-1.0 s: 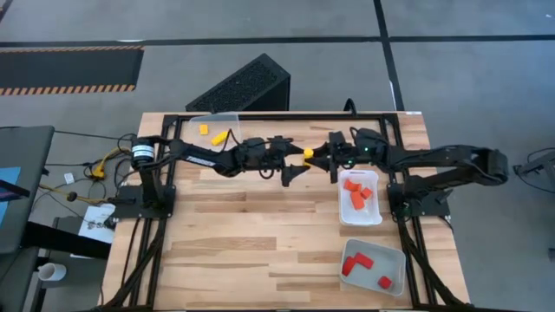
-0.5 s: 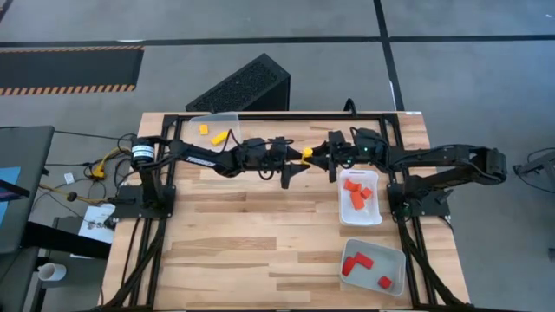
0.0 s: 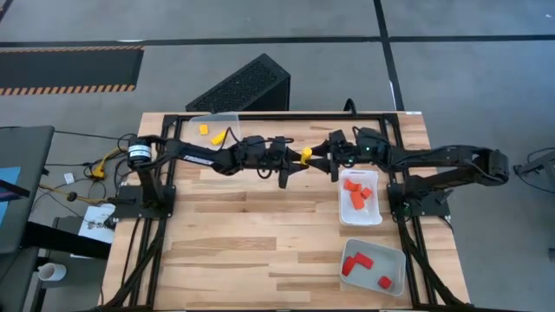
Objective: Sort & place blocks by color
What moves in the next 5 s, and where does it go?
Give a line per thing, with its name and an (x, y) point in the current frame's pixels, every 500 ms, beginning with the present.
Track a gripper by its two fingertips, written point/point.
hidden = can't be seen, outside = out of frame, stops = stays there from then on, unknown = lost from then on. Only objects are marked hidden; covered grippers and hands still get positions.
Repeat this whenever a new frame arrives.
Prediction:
yellow block: (305, 156) (264, 132) (225, 113) (214, 128) (225, 141) stops
robot's left gripper: (307, 159)/(308, 163) (276, 134)/(278, 138) (225, 118)/(229, 121) (210, 130)/(216, 134) (216, 124)/(227, 131) (227, 124)/(231, 131) (222, 142)/(223, 144) (220, 157)/(220, 157) (215, 165)/(215, 165) (216, 174)/(216, 174) (215, 184)/(215, 184)
robot's right gripper: (304, 162)/(305, 154) (320, 160)/(320, 149) (322, 168)/(322, 156) (322, 169)/(322, 157) (328, 169)/(327, 156) (350, 167)/(349, 153) (353, 174)/(352, 159) (349, 179)/(348, 166) (348, 176)/(347, 171) stops

